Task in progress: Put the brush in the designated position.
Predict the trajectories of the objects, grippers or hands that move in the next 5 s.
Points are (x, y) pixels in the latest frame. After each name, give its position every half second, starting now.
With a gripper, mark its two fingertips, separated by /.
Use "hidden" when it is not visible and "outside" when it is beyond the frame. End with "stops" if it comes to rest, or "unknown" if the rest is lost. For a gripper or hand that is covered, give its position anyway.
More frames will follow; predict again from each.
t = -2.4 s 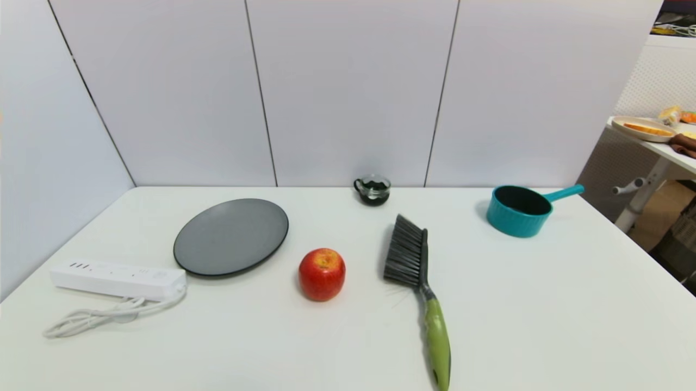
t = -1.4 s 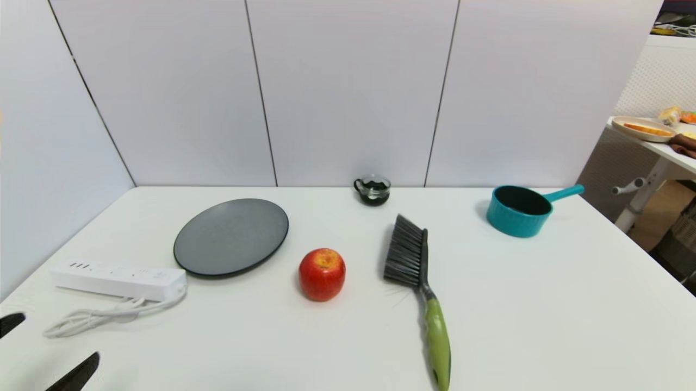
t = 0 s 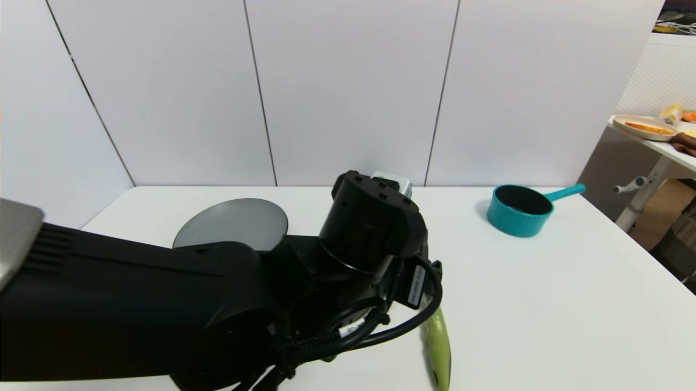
green-handled brush: (419, 289) (419, 289) (419, 289) (412, 289) (408, 287) (410, 278) (420, 242) (421, 171) (347, 94) (270, 69) (241, 73)
robot's left gripper: (375, 235)/(442, 261) (397, 252)/(459, 272) (396, 265)/(450, 283) (405, 270)/(432, 278) (409, 264)/(421, 268) (415, 254)/(426, 257) (427, 229)/(438, 232) (439, 165)/(451, 165) (343, 74)/(354, 75) (251, 38)/(259, 42) (237, 65)/(243, 71)

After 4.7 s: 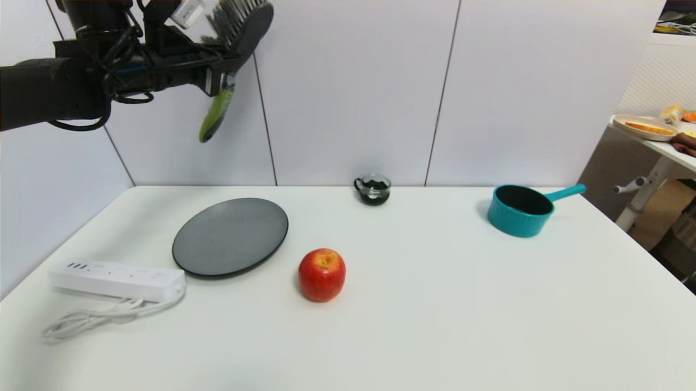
green-handled brush: (234, 58) (246, 89) (244, 156) (231, 186) (234, 192) stops
robot's left gripper: (236, 46)/(242, 52) (245, 88)/(249, 95) (246, 153)/(248, 160) (236, 183)/(237, 189) (236, 175)/(241, 195) (212, 127)/(227, 157) (115, 189)/(160, 228) outside/(66, 356) outside stops

